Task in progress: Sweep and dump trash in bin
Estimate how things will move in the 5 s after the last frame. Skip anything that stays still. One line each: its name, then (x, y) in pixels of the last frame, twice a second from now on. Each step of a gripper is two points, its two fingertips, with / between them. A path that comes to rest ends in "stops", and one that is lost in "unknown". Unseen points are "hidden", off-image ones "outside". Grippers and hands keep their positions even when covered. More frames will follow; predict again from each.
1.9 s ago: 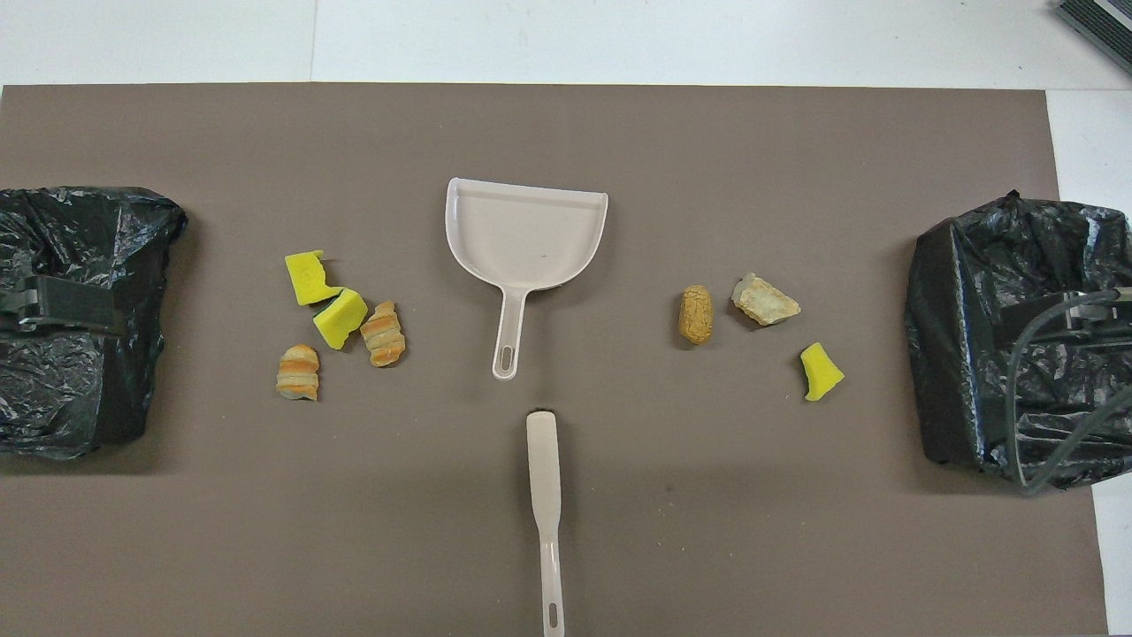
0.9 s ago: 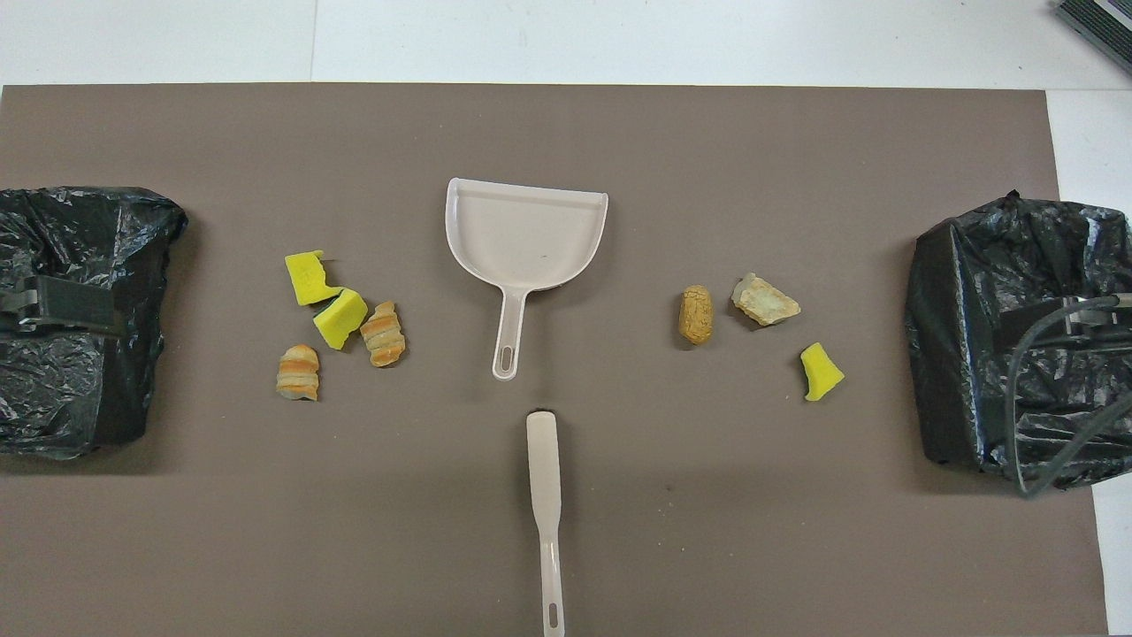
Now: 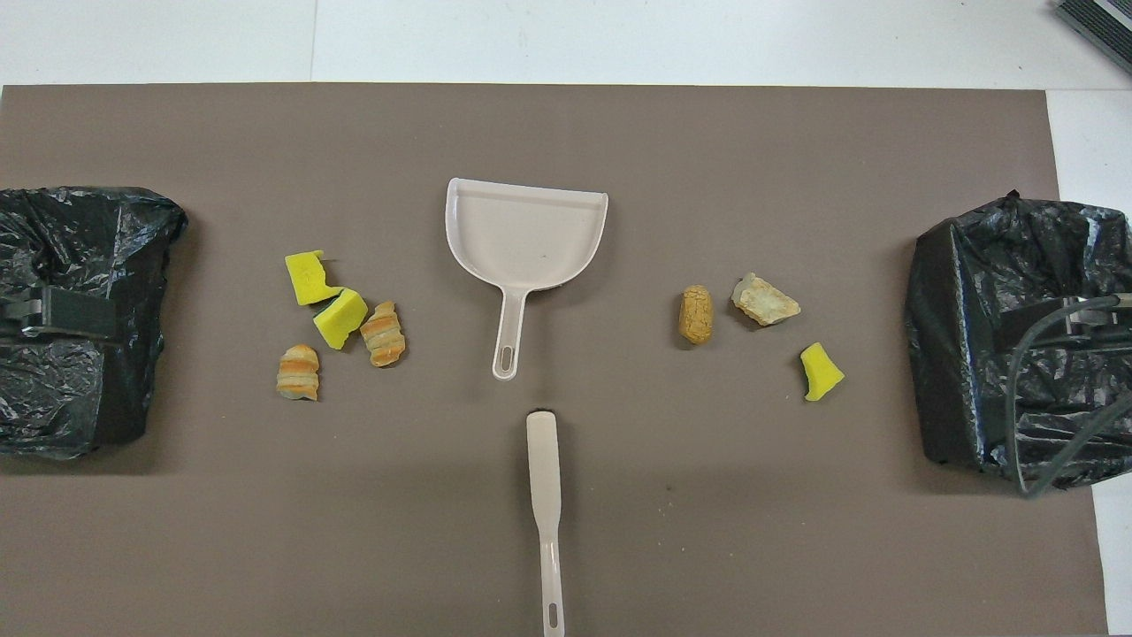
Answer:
beige hand brush: (547, 513) (547, 513) (547, 513) (547, 513) (547, 513) (547, 513) (544, 512) (532, 508) (444, 495) (362, 473) (260, 378)
robot's left gripper: (113, 331)/(4, 345) (189, 341)/(90, 346) (372, 422)/(282, 421) (511, 500)/(429, 499) (577, 528)/(506, 529) (584, 554)/(516, 553) (577, 568)/(541, 569) (533, 558)/(514, 559) (435, 551)/(414, 551) (321, 502)/(300, 503) (228, 398)/(208, 402)
robot's right gripper: (1108, 343)/(1003, 340) (1109, 343)/(1004, 340) (1113, 343)/(1008, 340) (1054, 329)/(954, 332) (913, 304)/(826, 310) (758, 297)/(680, 298) (670, 272)/(599, 264) (596, 270)/(530, 252) (552, 290)/(487, 273) (536, 312)/(471, 297) (541, 330)/(488, 318)

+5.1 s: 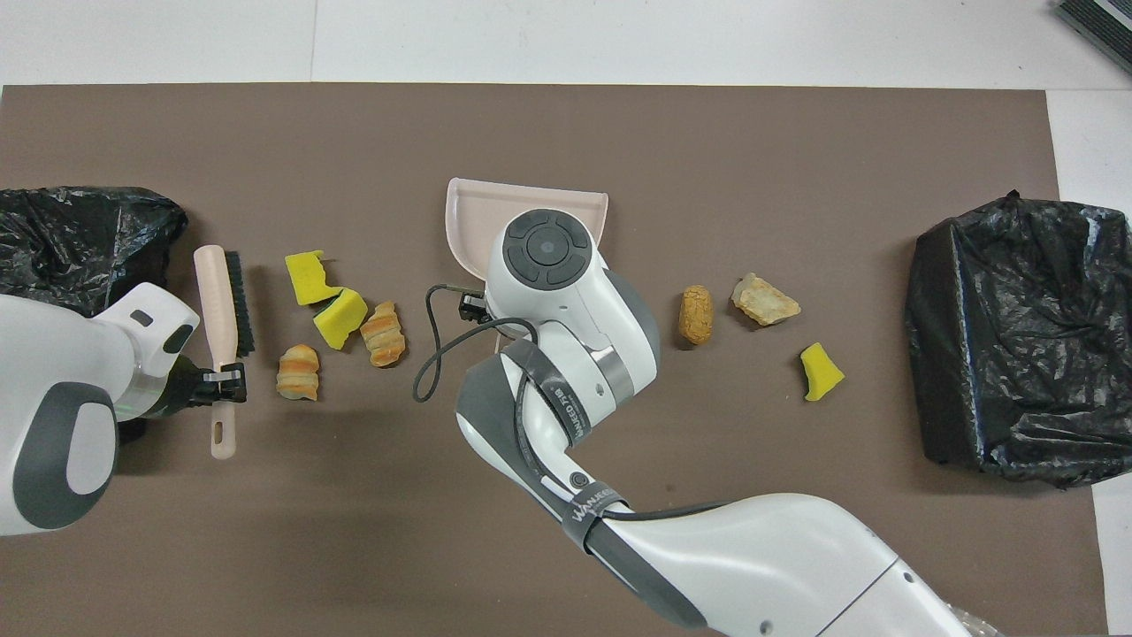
beige dustpan: (524, 246) (524, 246) (522, 246) (523, 240) (549, 249) (560, 280) (568, 306) (568, 321) stops
beige hand brush: (221, 338) (249, 357) (301, 368) (298, 359) (226, 351) (229, 354) (247, 361) (290, 376) (338, 389) (486, 421) (472, 403)
notched yellow sponge piece: (311, 278) (311, 278) (334, 278) (339, 275) (340, 274) (340, 274) (340, 274) (340, 274) (353, 276) (466, 313) (497, 304)
yellow and green sponge piece: (340, 318) (340, 318) (348, 313) (353, 312) (354, 311) (354, 311) (354, 311) (354, 311) (376, 307) (512, 317) (538, 308)
striped croissant piece: (382, 334) (382, 334) (384, 334) (385, 334) (386, 334) (386, 334) (386, 334) (386, 334) (399, 336) (518, 368) (511, 366)
striped croissant piece: (299, 373) (299, 373) (344, 389) (348, 392) (348, 393) (348, 393) (349, 393) (350, 393) (363, 389) hidden (490, 426)
robot's left gripper: (240, 391)/(221, 396) (262, 406)/(243, 410) (321, 418)/(302, 421) (283, 393)/(265, 399) (252, 401)/(234, 408) (254, 402)/(236, 409) (263, 408)/(245, 414) (334, 435)/(315, 438) (404, 438)/(386, 441) (503, 472)/(484, 474) (489, 454)/(470, 458)
robot's right gripper: (543, 334)/(490, 322) (538, 354)/(493, 345) (528, 349)/(505, 346) (557, 334)/(534, 336) (627, 336)/(609, 351) (680, 315)/(673, 337) (686, 311)/(684, 333) (682, 306)/(682, 328) stops

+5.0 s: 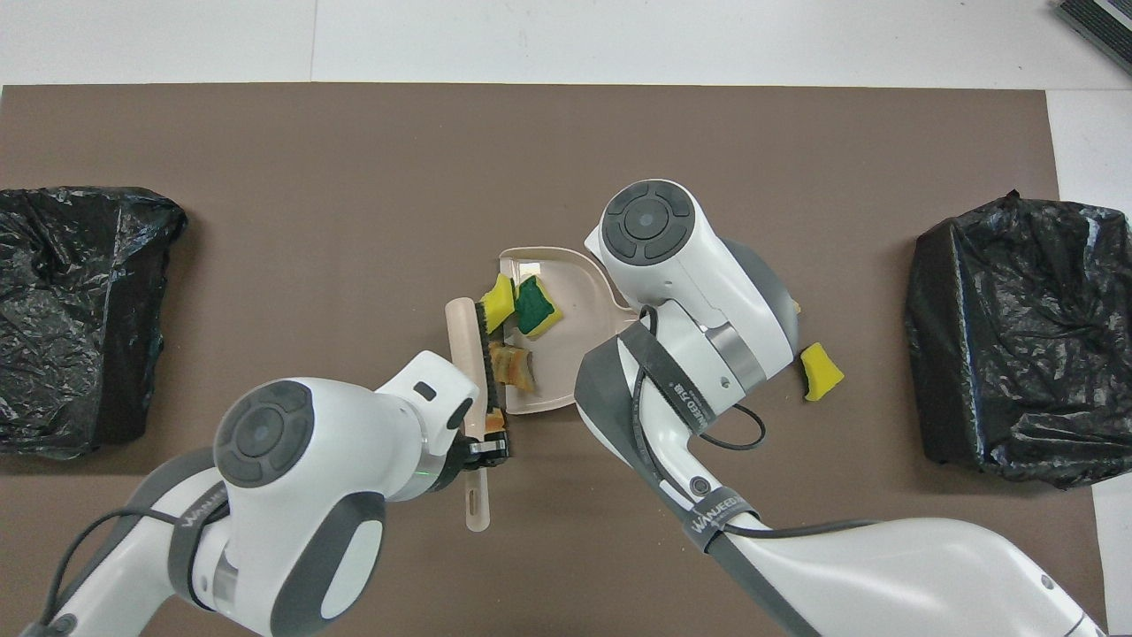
beige dustpan: (568, 327) (568, 329) (566, 334) (562, 340) (562, 340) (562, 340) (563, 340) (565, 338) (582, 306) (624, 272) (685, 256)
beige hand brush: (472, 403) (438, 432) (470, 456) (494, 415) (480, 384) (455, 399) (481, 409) (509, 407) (462, 375) (425, 360) (444, 390)
notched yellow sponge piece: (497, 304) (493, 308) (493, 310) (496, 310) (502, 304) (503, 304) (507, 304) (531, 297) (538, 264) (580, 224) (640, 208)
yellow and green sponge piece: (538, 308) (538, 310) (539, 315) (549, 311) (566, 299) (566, 299) (566, 299) (574, 296) (593, 268) (637, 231) (698, 216)
striped croissant piece: (511, 366) (508, 368) (512, 368) (524, 353) (540, 338) (540, 338) (541, 338) (561, 337) (574, 311) (614, 275) (675, 262)
striped croissant piece: (490, 426) (488, 430) (494, 414) (504, 373) (505, 349) (503, 356) (508, 356) (535, 358) (535, 331) (571, 295) (630, 281)
robot's left gripper: (490, 454)/(471, 458) (468, 481)/(450, 491) (523, 518)/(506, 528) (546, 443)/(530, 454) (493, 424)/(476, 434) (499, 457)/(481, 461) (533, 466)/(514, 469) (519, 443)/(500, 447) (467, 411)/(448, 417) (452, 416)/(432, 421) (483, 475)/(463, 477)
robot's right gripper: (679, 303)/(680, 326) (680, 302)/(682, 324) (674, 299)/(678, 320) (674, 300)/(679, 322) (674, 300)/(679, 322) (675, 301)/(679, 323) (676, 301)/(680, 323) (683, 298)/(686, 320) (703, 286)/(703, 309) (757, 258)/(757, 282) (880, 234)/(880, 259)

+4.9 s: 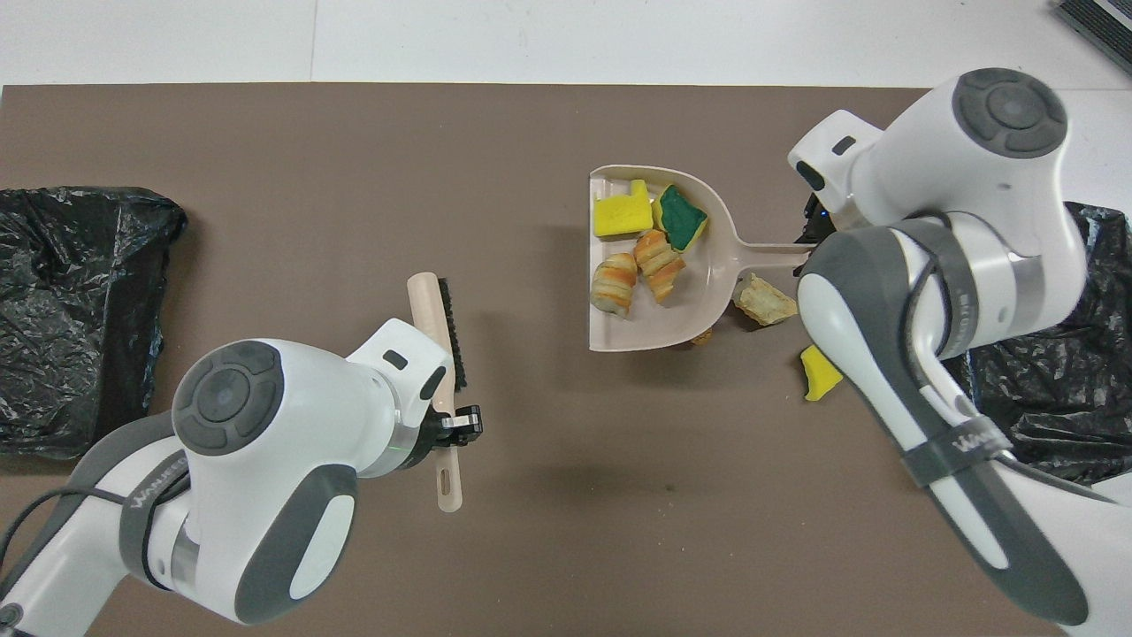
beige dustpan: (669, 258) (779, 244) (914, 260) (1093, 335) (1122, 355) (1125, 338) (1130, 346) (1130, 337) (1130, 343) (1129, 345) (1003, 323)
beige hand brush: (437, 380) (480, 443) (512, 468) (544, 477) (551, 478) (555, 484) (563, 488) stops
notched yellow sponge piece: (623, 211) (732, 197) (865, 210) (1047, 285) (1086, 307) (1053, 288) (1057, 283) (1066, 291) stops
yellow and green sponge piece: (681, 218) (789, 205) (923, 219) (1105, 289) (1129, 307) (1120, 288) hidden (1116, 303) (1072, 352) stops
striped croissant piece: (658, 264) (766, 251) (898, 268) (1089, 340) (1117, 358) (1065, 338) (1035, 335) stops
striped croissant piece: (614, 283) (720, 273) (851, 286) (1036, 360) (1020, 361) (1002, 356) stops
robot's left gripper: (477, 463)/(458, 466) (520, 515)/(501, 518) (553, 537)/(533, 538) (568, 531)/(549, 534) (572, 534)/(553, 536) (573, 536)/(555, 538) (594, 519)/(542, 526) (522, 435)/(451, 454) (373, 398)/(296, 413) (281, 378)/(203, 389) (215, 366)/(132, 372)
robot's right gripper: (862, 236)/(862, 260) (1004, 241)/(1005, 266) outside outside outside outside outside outside outside outside outside

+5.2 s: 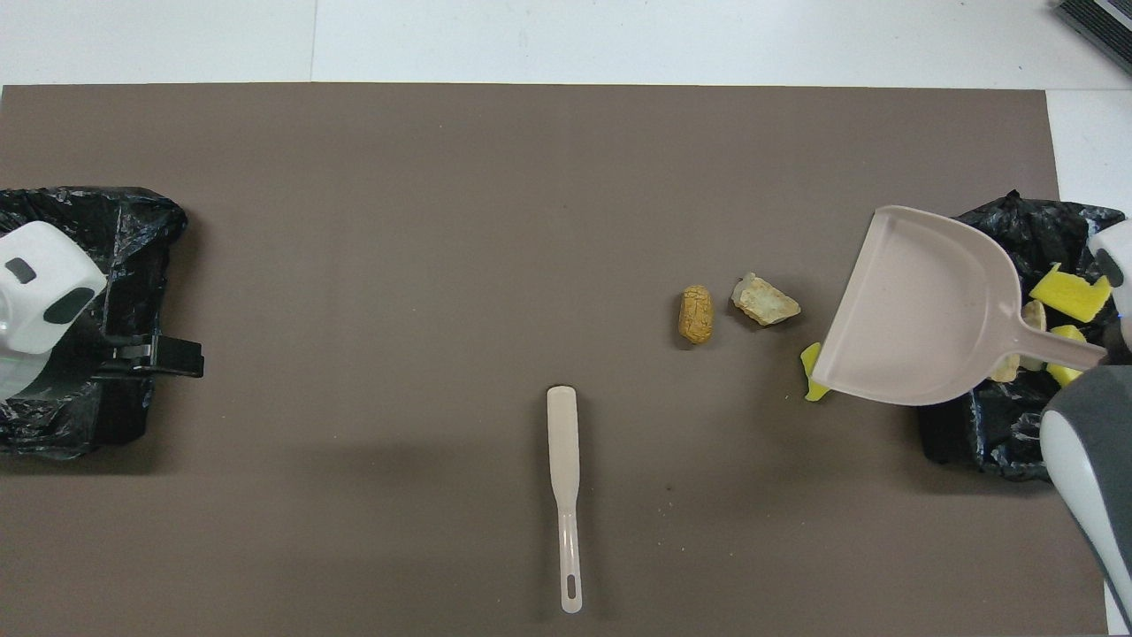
beige dustpan: (930, 310) (866, 261) (806, 234) (694, 212) (578, 203) (566, 213) stops
robot's left gripper: (194, 364)/(106, 370) (124, 342)/(21, 348) (169, 326)/(69, 325) (132, 317)/(25, 321) (133, 303)/(31, 315) (126, 302)/(24, 315) (111, 301)/(10, 316) stops
robot's right gripper: (1108, 349)/(1096, 376) (981, 354)/(957, 371) (820, 346)/(794, 350) (680, 320)/(655, 321) (579, 313)/(556, 310) (575, 308)/(544, 303) (591, 292)/(524, 281) (612, 327)/(538, 318) (630, 410)/(557, 407) (638, 470)/(567, 467) (607, 515)/(546, 514)

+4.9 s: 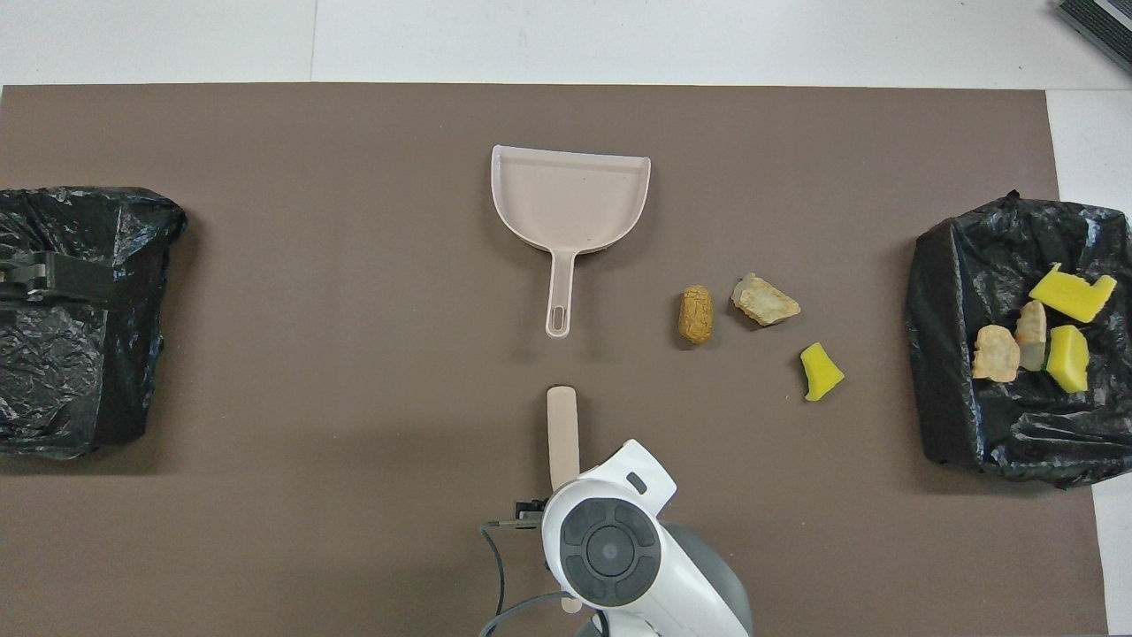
beige hand brush: (564, 488) (564, 488) (568, 488) (587, 481) (632, 458) (723, 425) (831, 404) (868, 434) (855, 437) (806, 415) (762, 403)
small yellow sponge wedge: (821, 372) (821, 372) (821, 372) (821, 372) (821, 372) (821, 372) (821, 372) (821, 372) (813, 370) (768, 364) (722, 359)
pale stone-like chunk: (764, 301) (764, 301) (764, 301) (764, 301) (764, 301) (764, 301) (764, 301) (764, 301) (764, 301) (751, 295) (734, 288)
robot's left gripper: (114, 297)/(11, 310) (111, 302)/(8, 305) (111, 302)/(8, 305) (111, 302)/(8, 305) (109, 302)/(6, 305) (122, 291)/(22, 293) (323, 273)/(235, 265) (488, 264)/(414, 264) (543, 259)/(474, 267) (570, 263)/(504, 268) (589, 282)/(525, 280)
robot's right gripper: (610, 512)/(545, 510) (602, 534)/(549, 533) (586, 534)/(567, 533) (599, 526)/(579, 525) (676, 494)/(656, 493) (763, 448)/(742, 444) (838, 453)/(818, 446) (872, 486)/(852, 480) (856, 481)/(838, 476) (797, 449)/(779, 447) (762, 450)/(743, 451)

